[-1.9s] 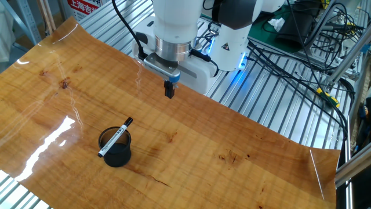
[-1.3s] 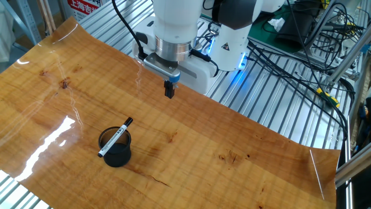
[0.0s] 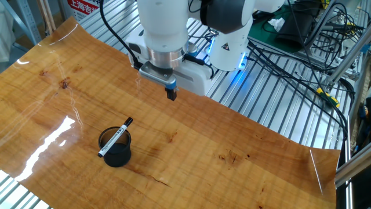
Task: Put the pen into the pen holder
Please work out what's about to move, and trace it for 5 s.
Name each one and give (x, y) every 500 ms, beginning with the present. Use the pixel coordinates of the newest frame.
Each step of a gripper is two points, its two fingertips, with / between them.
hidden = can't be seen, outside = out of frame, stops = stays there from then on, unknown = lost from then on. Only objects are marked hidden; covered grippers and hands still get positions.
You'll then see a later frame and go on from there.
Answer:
gripper: (172, 98)/(172, 98) (172, 101)/(172, 101) (171, 106)/(171, 106) (168, 109)/(168, 109) (164, 111)/(164, 111) (157, 115)/(157, 115) (157, 116)/(157, 116) (156, 118)/(156, 118) (156, 118)/(156, 118) (155, 119)/(155, 119) (149, 120)/(149, 120)

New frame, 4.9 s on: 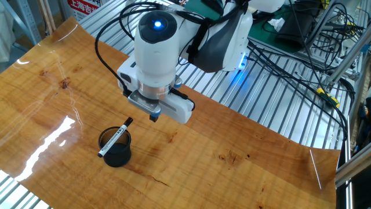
gripper: (152, 120)/(152, 120) (136, 120)/(136, 120) (123, 117)/(123, 117) (122, 120)/(122, 120) (124, 119)/(124, 119) (124, 118)/(124, 118) (127, 119)/(127, 119) (127, 119)/(127, 119) (127, 119)/(127, 119) (117, 113)/(141, 126) (121, 115)/(144, 127)

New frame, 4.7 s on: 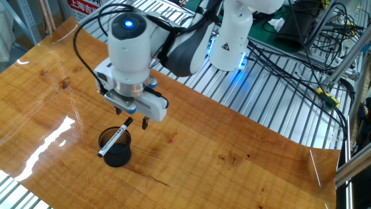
gripper: (119, 114)/(142, 126) (120, 116)/(144, 129) (121, 119)/(144, 131) (121, 119)/(144, 132) (121, 119)/(144, 132) (121, 119)/(144, 132) (121, 119)/(144, 132) (121, 119)/(144, 132) (121, 119)/(144, 132) (131, 123)/(134, 125) (132, 115)/(135, 117)

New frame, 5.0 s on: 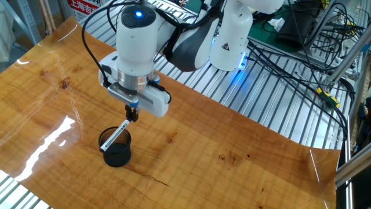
white marker pen with black cap: (117, 132) (120, 123) (122, 121) (124, 119) (125, 118) (125, 119) (126, 122) (129, 125) (127, 129) (127, 130) (123, 128)
gripper: (131, 118)/(134, 119) (133, 109)/(136, 111) (138, 100)/(141, 102) (140, 98)/(143, 100) (141, 98)/(143, 100) (141, 99)/(143, 101) (141, 102)/(144, 104) (144, 104)/(146, 106) (142, 107)/(144, 109) stops

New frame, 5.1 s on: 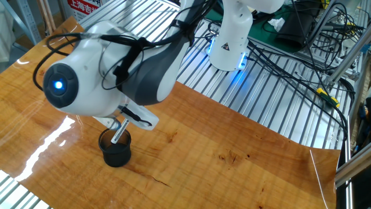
white marker pen with black cap: (122, 128) (122, 128) (123, 128) (121, 129) (114, 141) stops
gripper: (138, 105)/(141, 107) (136, 103)/(139, 106) (137, 103)/(140, 106) (137, 104)/(140, 106) (137, 104)/(140, 106) (130, 98)/(147, 111) (129, 96)/(152, 112) (136, 98)/(161, 113) (136, 98)/(161, 113) (136, 98)/(161, 113) (149, 102)/(156, 106)

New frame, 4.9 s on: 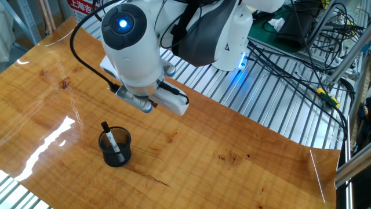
gripper: (136, 98)/(161, 113) (157, 100)/(157, 100) (162, 94)/(162, 94) (163, 93)/(163, 93) (163, 90)/(163, 90) (163, 90)/(163, 90) (164, 89)/(164, 89) (164, 88)/(164, 88) stops

